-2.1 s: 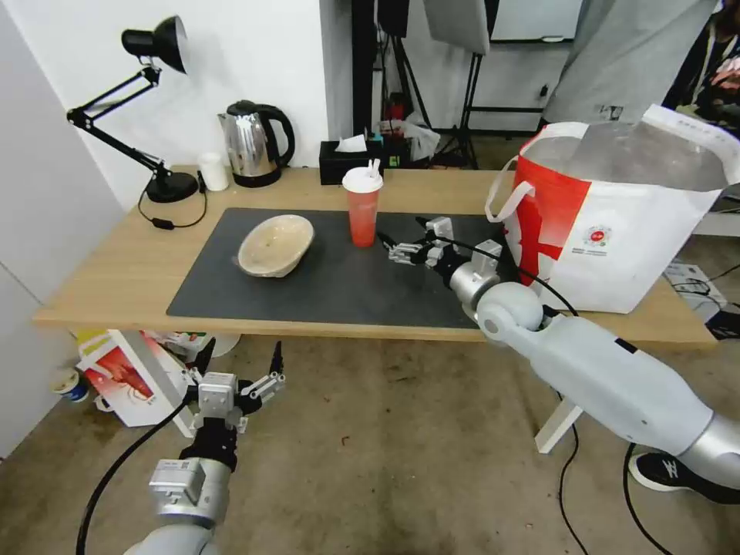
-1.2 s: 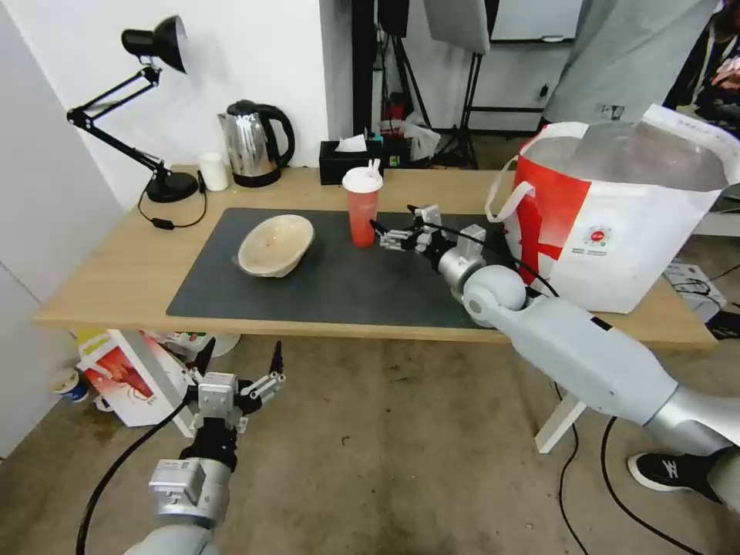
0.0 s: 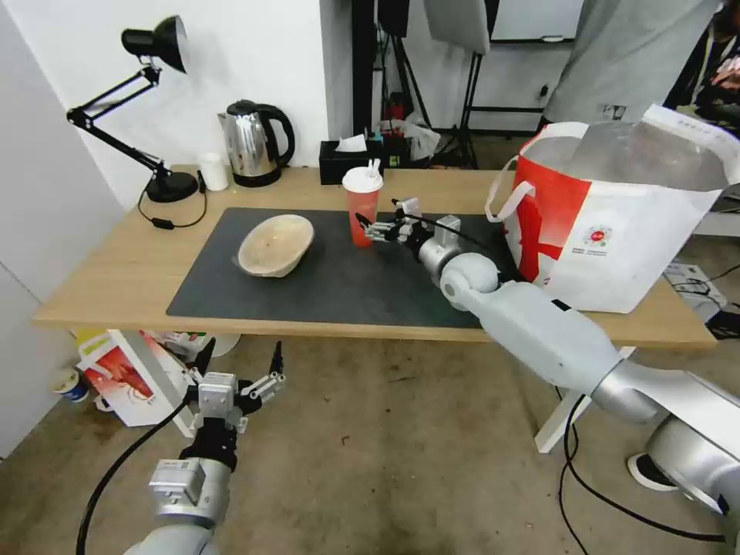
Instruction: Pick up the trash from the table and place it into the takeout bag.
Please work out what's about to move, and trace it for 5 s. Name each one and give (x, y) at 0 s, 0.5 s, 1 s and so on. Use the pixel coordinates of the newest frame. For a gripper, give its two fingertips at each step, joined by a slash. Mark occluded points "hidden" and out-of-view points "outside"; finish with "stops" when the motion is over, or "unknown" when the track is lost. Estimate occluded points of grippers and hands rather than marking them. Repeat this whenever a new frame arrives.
red cup with white lid and straw: (363, 207) (363, 207) (364, 206) (365, 204) (365, 203) (365, 201) (371, 199) (388, 188) (419, 159) (468, 119) (516, 78)
right gripper: (356, 213)/(392, 200) (354, 212)/(389, 200) (351, 212)/(386, 200) (352, 210)/(385, 198) (354, 207)/(383, 197) (357, 205)/(381, 196) (365, 204)/(387, 195) (383, 196)/(407, 187) (414, 169)/(441, 161) (457, 134)/(490, 123) (500, 98)/(538, 86)

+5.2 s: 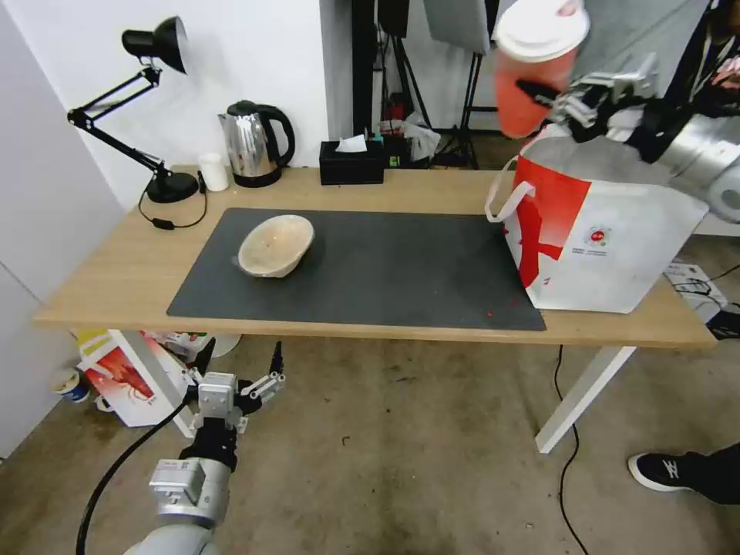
red cup with white lid and straw: (535, 62) (605, 62) (635, 75) (626, 86) (611, 95) (600, 126) (579, 142) (567, 151) hidden hidden hidden
right gripper: (517, 83)/(557, 71) (583, 79)/(627, 69) (615, 90)/(655, 80) (609, 99)/(645, 89) (594, 100)/(631, 90) (583, 109)/(630, 94) (586, 116)/(640, 93) (595, 126)/(653, 97) (612, 141)/(671, 108) (624, 142)/(682, 110) (601, 65)/(682, 28)

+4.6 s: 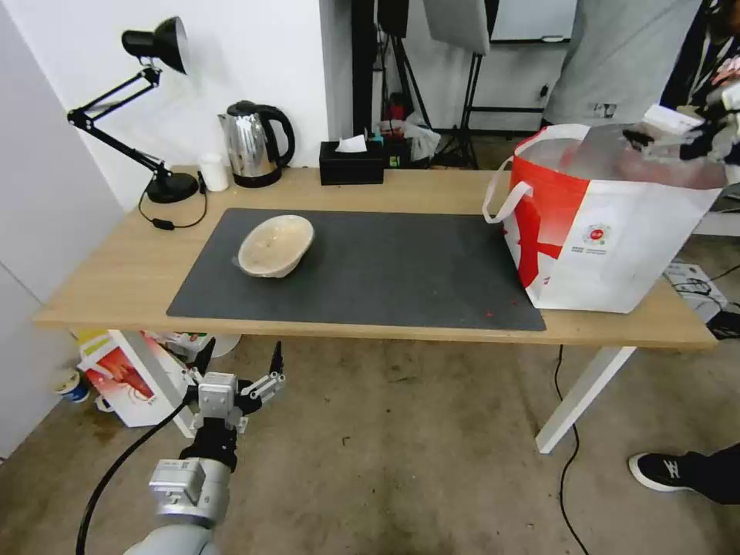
right gripper: (622, 132)/(680, 104) (595, 49)/(682, 9) (619, 0)/(705, 0) outside outside (511, 152)/(593, 134) (526, 210)/(611, 206) (536, 264)/(622, 271) (521, 304)/(607, 306) (516, 327)/(600, 329) (516, 340)/(599, 342)

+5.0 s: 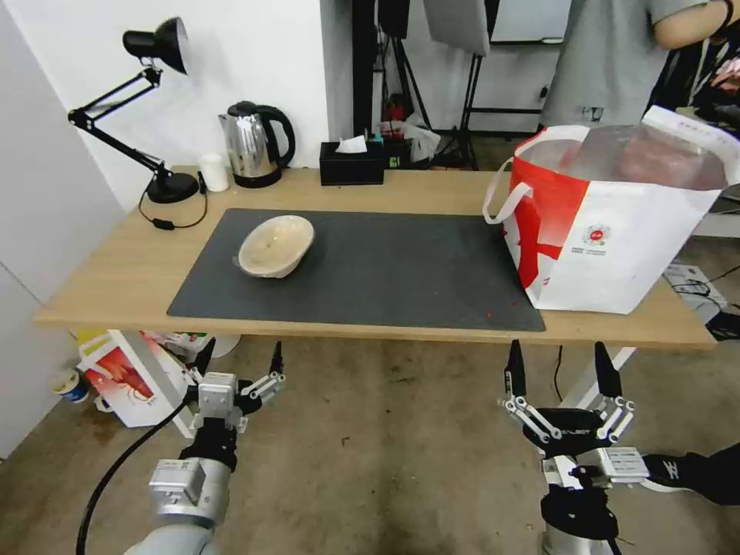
left gripper: (214, 338)/(279, 341) (214, 338)/(279, 341) (214, 338)/(279, 341) (214, 338)/(279, 341) (186, 322)/(255, 324) (87, 281)/(176, 282) (17, 240)/(130, 250) (65, 220)/(174, 246) (109, 214)/(199, 251) (132, 203)/(202, 255) (152, 207)/(207, 264)
right gripper: (516, 340)/(599, 342) (503, 350)/(585, 351) (494, 355)/(574, 355) stops

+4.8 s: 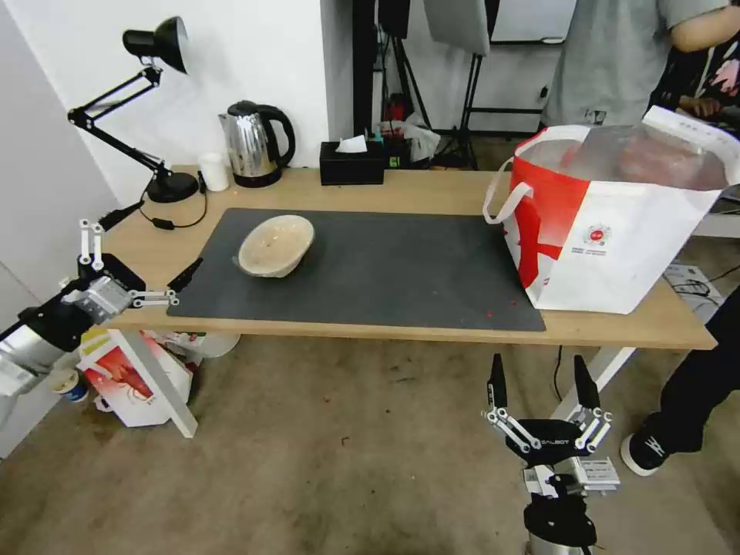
left gripper: (143, 201)/(202, 258) (166, 216)/(213, 273) (185, 228)/(223, 286) (193, 229)/(225, 286) (207, 233)/(234, 288) (219, 230)/(242, 284) (227, 228)/(247, 282) (235, 232)/(252, 285) (242, 235)/(256, 286) (250, 236)/(262, 287) (256, 244)/(266, 293)

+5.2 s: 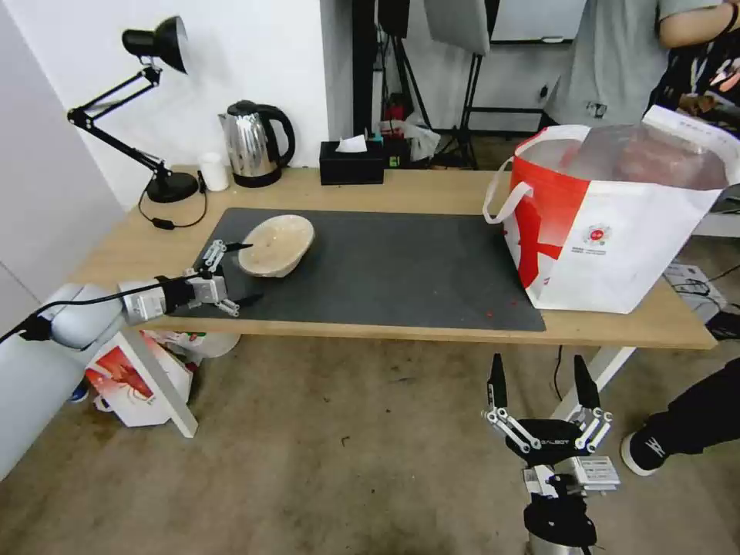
beige paper bowl: (275, 245) (275, 245) (275, 245) (275, 245) (275, 245) (275, 245) (270, 242) (272, 244) (276, 246) (288, 207) (299, 154)
left gripper: (253, 245)/(262, 295) (244, 244)/(254, 294) (238, 242)/(249, 290) (239, 241)/(250, 288) (240, 240)/(251, 286) (242, 246)/(250, 286) (242, 259)/(242, 275) (243, 255)/(242, 263) (245, 247)/(243, 252) (250, 208)/(248, 212) (253, 154)/(250, 159)

